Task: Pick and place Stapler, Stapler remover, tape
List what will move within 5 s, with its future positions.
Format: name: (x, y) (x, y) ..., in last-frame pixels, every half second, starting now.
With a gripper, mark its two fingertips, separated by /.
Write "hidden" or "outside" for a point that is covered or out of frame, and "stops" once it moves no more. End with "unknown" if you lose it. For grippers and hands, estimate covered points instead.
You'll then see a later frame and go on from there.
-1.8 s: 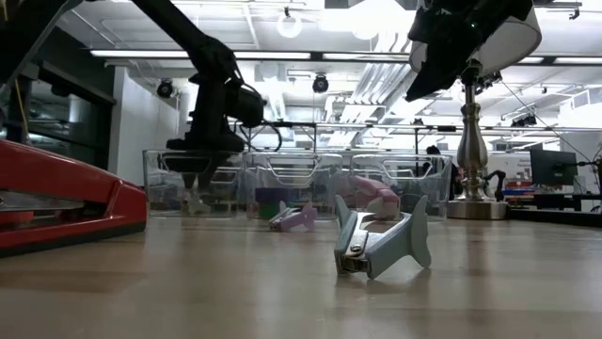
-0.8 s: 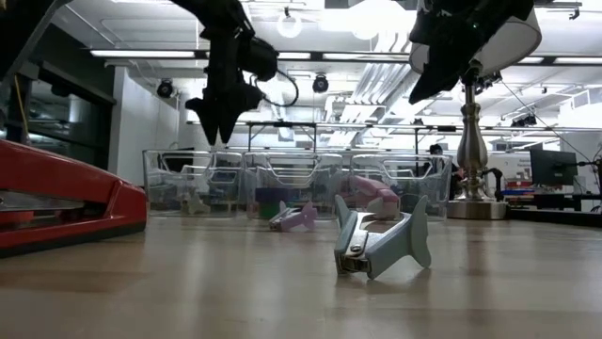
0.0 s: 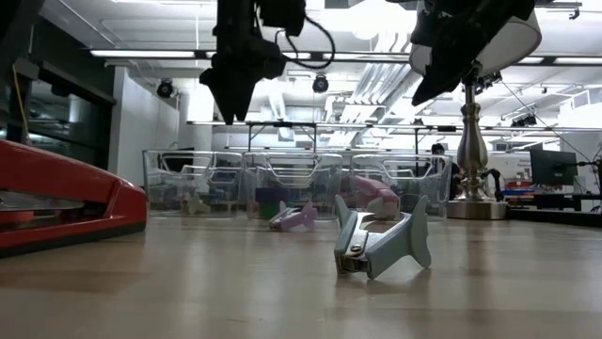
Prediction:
purple staple remover: (293, 218) (293, 218) (293, 218) (293, 218) (302, 218) (305, 218) (303, 218) (295, 218) (286, 218) (277, 218) (260, 187)
robot's left gripper: (229, 125)/(240, 122) (251, 118)/(270, 112) (260, 153)/(297, 149) (266, 210)/(304, 216) (301, 217)/(340, 221) (303, 219)/(333, 225) (296, 218)/(321, 227) (299, 221)/(317, 228) (303, 223)/(309, 226) (284, 223)/(291, 227) (272, 193)/(278, 195)
robot's right gripper: (414, 101)/(412, 106) (425, 107)/(423, 113) (435, 112)/(433, 117) (445, 112)/(441, 119) stops

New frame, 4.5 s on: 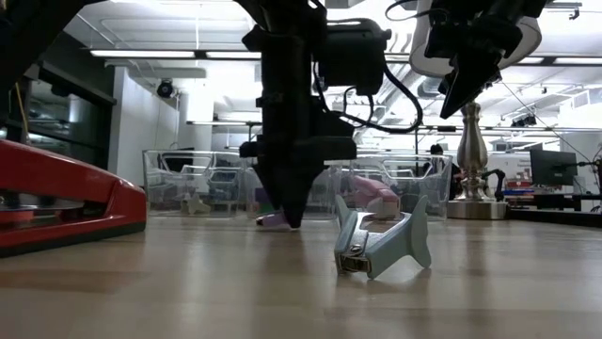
purple staple remover: (277, 218) (260, 187) (243, 155) (227, 130) (220, 134) (220, 148) (213, 175) (211, 193) (215, 199) (217, 203) (220, 205)
robot's left gripper: (284, 223)/(291, 227) (272, 193)/(278, 195) (247, 153)/(252, 156) (231, 131)/(236, 134) (219, 138)/(225, 141) (222, 149)/(229, 151) (210, 181)/(217, 183) (209, 198)/(217, 199) (213, 198)/(224, 199) (210, 197)/(227, 199) (219, 184)/(240, 186)

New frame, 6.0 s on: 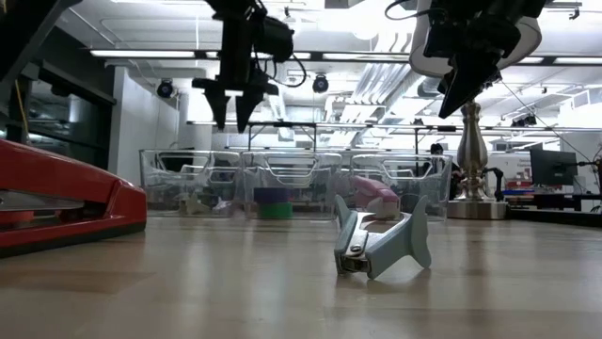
robot's left gripper: (221, 129)/(239, 132) (234, 112)/(252, 114) (242, 102)/(263, 102) (242, 89)/(267, 86) (240, 71)/(269, 63) (217, 58)/(247, 50) (206, 69)/(237, 55) (260, 111)/(296, 86) (284, 148)/(346, 86) (285, 200)/(365, 133) (207, 188)/(254, 158)
robot's right gripper: (446, 112)/(442, 119) (446, 112)/(442, 119) (446, 112)/(442, 119) (446, 112)/(442, 119) (446, 112)/(442, 119) (447, 112)/(444, 119) (447, 112)/(444, 119) (448, 112)/(444, 119) (448, 112)/(444, 119) (449, 113)/(444, 119) (461, 86)/(449, 98)

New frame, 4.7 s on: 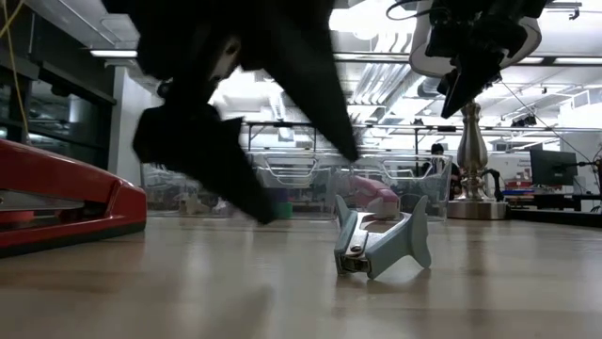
robot's left gripper: (269, 219)/(347, 161) (190, 144)/(223, 125) (167, 127)/(191, 118) (166, 127)/(191, 118) (163, 128)/(189, 118) (162, 128)/(190, 119) (162, 128)/(192, 118) (160, 129)/(192, 119) (158, 129)/(189, 121) (153, 129)/(184, 123) (153, 129)/(183, 123)
robot's right gripper: (449, 112)/(444, 119) (466, 70)/(447, 84) (471, 85)/(427, 102) (491, 131)/(392, 140) (413, 163)/(330, 152) (419, 179)/(340, 162) (387, 162)/(314, 136) (411, 155)/(324, 134) (442, 172)/(335, 153) (429, 225)/(327, 196) (437, 258)/(332, 226)

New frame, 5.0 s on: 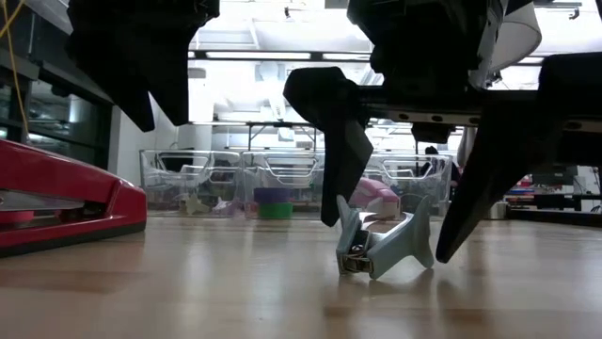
grey-blue staple remover: (383, 240) (379, 239) (371, 236) (371, 228) (399, 204) (407, 140) (385, 53) (365, 1) hidden hidden hidden
robot's left gripper: (153, 129)/(183, 123) (153, 129)/(183, 123) (153, 129)/(183, 123) (154, 129)/(185, 123) (158, 128)/(190, 121) (180, 121)/(216, 110) (223, 101)/(264, 82) (294, 49)/(341, 11) (336, 24)/outside (346, 3)/outside outside
robot's right gripper: (437, 258)/(332, 226) (421, 254)/(341, 229) (394, 247)/(353, 232) (394, 240)/(369, 231) (415, 210)/(397, 206) (435, 153)/(415, 155) (405, 60)/(390, 64) outside outside outside outside

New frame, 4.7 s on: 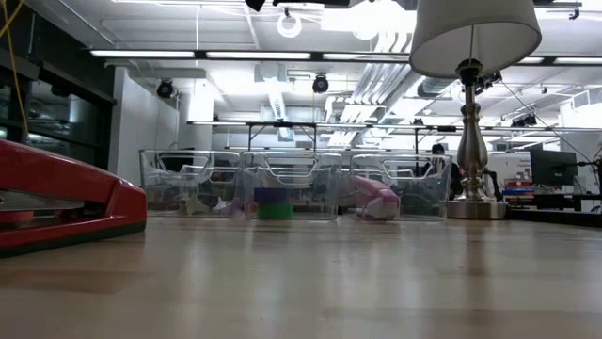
robot's left gripper: outside outside outside outside outside outside outside outside (339, 9)/(350, 0) (302, 78)/(311, 74) (249, 129)/(256, 128)
robot's right gripper: outside outside outside outside outside outside outside outside outside/(389, 3) (424, 6)/(413, 20) (421, 22)/(415, 35)

